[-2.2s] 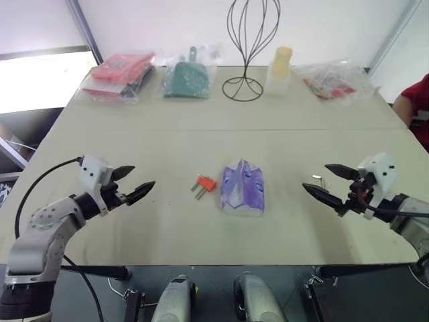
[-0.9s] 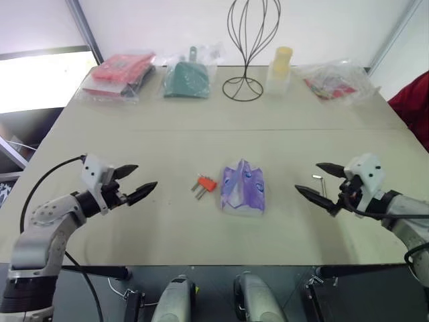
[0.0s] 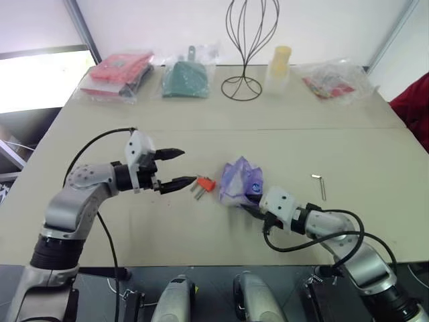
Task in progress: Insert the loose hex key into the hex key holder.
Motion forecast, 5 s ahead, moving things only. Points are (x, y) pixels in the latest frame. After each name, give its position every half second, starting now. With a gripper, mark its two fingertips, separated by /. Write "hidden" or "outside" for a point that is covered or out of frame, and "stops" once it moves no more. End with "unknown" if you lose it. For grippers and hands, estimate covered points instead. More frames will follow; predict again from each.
purple tissue pack: (241, 183) (276, 171) (321, 157) (348, 148) stops
orange hex key holder: (205, 185) (205, 185) (205, 185) (205, 185) (205, 185) (205, 185) (205, 185) (205, 185) (204, 185) (203, 180) (220, 129)
left gripper: (185, 152)/(197, 178) (185, 156)/(197, 181) (184, 159)/(198, 183) (177, 163)/(190, 186) (161, 167)/(173, 191) (155, 167)/(168, 191) (154, 169)/(169, 191) (156, 169)/(170, 192) (159, 171)/(173, 194) (160, 168)/(174, 190) (169, 144)/(182, 167)
right gripper: (245, 195)/(240, 205) (281, 176)/(270, 184) (324, 151)/(306, 162) (315, 147)/(295, 163) (241, 171)/(224, 194) (219, 179)/(205, 202) (211, 175)/(196, 198) (216, 176)/(201, 198) (215, 175)/(201, 194) (212, 175)/(206, 185) (229, 122)/(227, 136)

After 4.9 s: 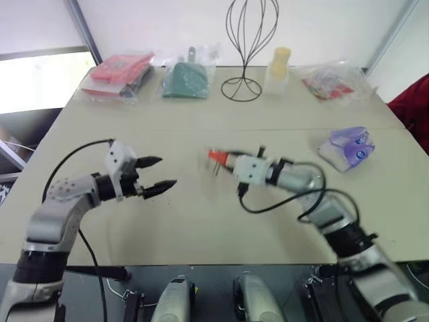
orange hex key holder: (217, 159) (221, 127) (223, 126) (223, 128) (225, 134) (227, 142) (230, 150) (226, 154) (222, 158) (226, 149) (239, 134)
silver hex key: (321, 185) (321, 185) (321, 185) (321, 185) (321, 185) (321, 185) (321, 185) (308, 160) (294, 136) (264, 104) (247, 99)
left gripper: (162, 159)/(177, 181) (192, 129)/(201, 150) (217, 115)/(222, 132) (227, 122)/(229, 127) (228, 128)/(230, 134) (230, 136)/(232, 142) (233, 144)/(235, 150) (228, 148)/(231, 154) (224, 152)/(227, 158) (228, 144)/(230, 149) (241, 129)/(243, 134)
right gripper: (225, 152)/(221, 163) (229, 119)/(229, 134) (229, 117)/(231, 132) (229, 119)/(231, 134) (256, 133)/(252, 145) (290, 150)/(280, 160) (318, 168)/(304, 175) (306, 147)/(296, 153) (294, 127)/(288, 131) (265, 97)/(262, 100) (248, 91)/(245, 94)

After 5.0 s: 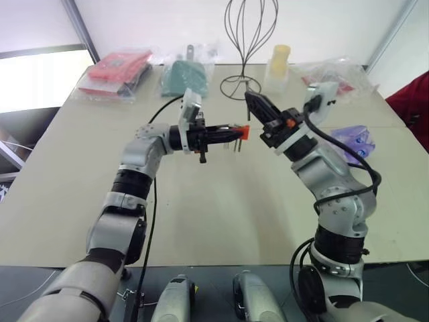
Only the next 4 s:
orange hex key holder: (239, 134) (241, 133) (244, 135) (246, 130) (244, 129) (242, 128) (241, 127) (240, 124) (235, 125)
silver hex key: (247, 99) (250, 102) (250, 101) (251, 100) (252, 100) (252, 101) (252, 101) (249, 104) (240, 126)
left gripper: (241, 129)/(243, 134) (243, 127)/(246, 132) (246, 129)/(249, 133) (247, 124)/(250, 129) (245, 123)/(249, 127) (244, 121)/(247, 126) (243, 121)/(246, 126) (242, 118)/(245, 122) (235, 119)/(239, 123)
right gripper: (248, 91)/(245, 94) (249, 95)/(246, 98) (250, 93)/(246, 96) (251, 92)/(248, 95) (253, 92)/(249, 95) (254, 92)/(251, 95) (254, 94)/(249, 96) (251, 100)/(241, 104) (261, 103)/(239, 111)

